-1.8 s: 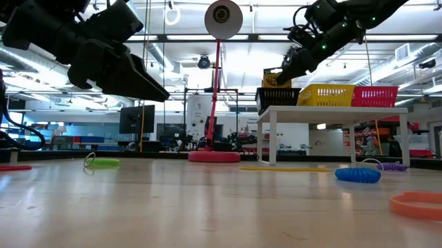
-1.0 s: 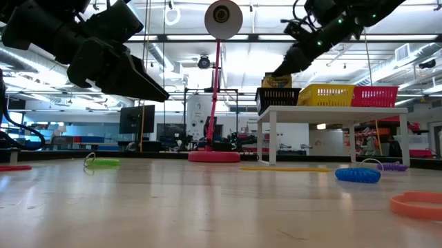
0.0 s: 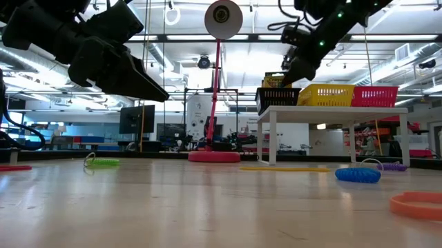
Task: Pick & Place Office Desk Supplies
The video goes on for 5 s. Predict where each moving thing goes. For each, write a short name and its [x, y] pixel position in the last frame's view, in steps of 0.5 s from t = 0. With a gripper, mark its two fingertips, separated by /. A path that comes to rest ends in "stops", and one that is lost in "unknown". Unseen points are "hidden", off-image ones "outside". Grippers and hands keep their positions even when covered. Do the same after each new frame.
blue coil keychain: [358, 174] [358, 174] [358, 174] [358, 174] [358, 174] [358, 174] [358, 174] [353, 162] [344, 142] [335, 121] hidden
robot's left gripper: [167, 97]/[164, 99] [167, 97]/[164, 99] [166, 99]/[163, 100] [166, 99]/[163, 100] [166, 99]/[163, 100] [171, 101]/[170, 100] [191, 95]/[190, 95] [192, 104]/[191, 104] [191, 109]/[191, 108] stops
robot's right gripper: [282, 83]/[282, 83] [273, 90]/[273, 90] [277, 98]/[277, 98] [276, 96]/[276, 96] [273, 91]/[273, 90] [271, 60]/[272, 60] [340, 104]/[337, 104] [393, 168]/[363, 158] [378, 187]/[361, 181] [342, 121]/[341, 120] [340, 46]/[341, 46]

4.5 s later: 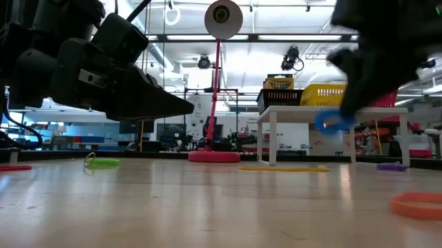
orange rubber wristband: [421, 206] [421, 206] [421, 206] [421, 206] [421, 206] [421, 206] [421, 206] [421, 206] [421, 206] [413, 193] [372, 129]
robot's right gripper: [342, 121]/[341, 120] [340, 46]/[341, 46] [347, 78]/[347, 78] [351, 88]/[355, 86] [354, 79]/[360, 77] [348, 71]/[354, 72] [333, 31]/[333, 32] [336, 37]/[334, 39] [398, 115]/[373, 117] [424, 194]/[387, 186] [398, 173]/[394, 172]

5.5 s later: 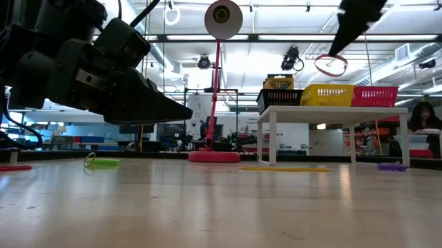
robot's left gripper: [189, 115]/[189, 115] [189, 115]/[188, 115] [189, 119]/[188, 119] [190, 127]/[189, 127] [170, 122]/[169, 122] [77, 131]/[74, 128] outside outside [52, 118]/[52, 118] outside outside
robot's right gripper: [331, 55]/[331, 55] [321, 79]/[321, 79] [317, 84]/[322, 82] [322, 66]/[326, 65] [308, 49]/[309, 50] [318, 46]/[318, 46] [334, 51]/[333, 51] [333, 56]/[332, 56] stops

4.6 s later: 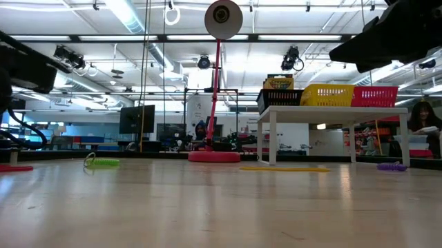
red rubber band: [14, 168] [13, 165] [84, 103] [193, 44] [229, 80] [246, 90] [250, 89] hidden hidden hidden hidden
robot's left gripper: outside outside [86, 99]/[86, 99] [188, 47]/[188, 47] [239, 70]/[239, 70] [253, 74]/[253, 74] [253, 71]/[253, 69] [239, 98]/[233, 87] [231, 91]/[227, 87] [203, 95]/[202, 93] [200, 95]/[201, 92]
robot's right gripper: [332, 55]/[332, 55] [332, 54]/[332, 55] [334, 57]/[332, 59] [323, 58]/[321, 60] [288, 72]/[283, 83] [253, 83]/[254, 93] [246, 90]/[246, 90] [260, 87]/[260, 87] [309, 47]/[309, 47] [318, 94]/[319, 94] [314, 88]/[324, 88]

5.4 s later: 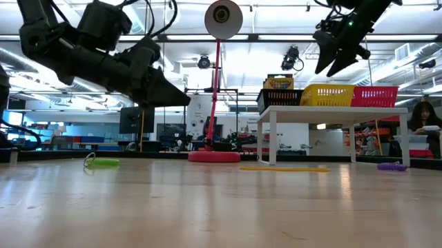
purple coil keychain: [392, 167] [392, 167] [392, 167] [391, 167] [388, 167] [356, 81] [354, 73] [359, 81] hidden hidden hidden
robot's left gripper: [188, 103]/[189, 101] [175, 123]/[176, 122] [197, 110]/[198, 108] [203, 114]/[203, 113] [203, 114]/[202, 113] [203, 114]/[202, 113] [203, 115]/[202, 113] [203, 115]/[202, 113] [203, 116]/[202, 114] [202, 118]/[201, 116] [200, 127]/[199, 126]
robot's right gripper: [316, 73]/[328, 76] [317, 55]/[317, 55] [369, 102]/[369, 102] [379, 152]/[385, 150] [383, 170]/[386, 169] [350, 91]/[350, 91] [354, 67]/[354, 67] [353, 86]/[355, 85] [354, 90]/[361, 86] [351, 64]/[357, 64] [318, 49]/[318, 50]

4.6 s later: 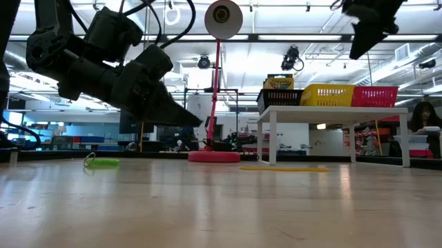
yellow and green crayon box: hidden hidden hidden hidden hidden hidden hidden hidden [83, 145] [121, 165] [110, 165]
robot's left gripper: [199, 123]/[198, 121] [200, 128]/[199, 126] [212, 110]/[211, 109] [136, 100]/[127, 96] outside outside outside outside [100, 136]/[93, 135] [125, 146]/[110, 145] [63, 138]/[56, 129]
robot's right gripper: [351, 59]/[355, 60] [308, 41]/[308, 41] [317, 37]/[317, 38] [314, 57]/[313, 58] [305, 68]/[304, 69] [304, 65]/[304, 66] [306, 65]/[305, 66] [306, 65]/[305, 66] [306, 65]/[305, 66] [307, 71]/[306, 72] [307, 71]/[306, 72]

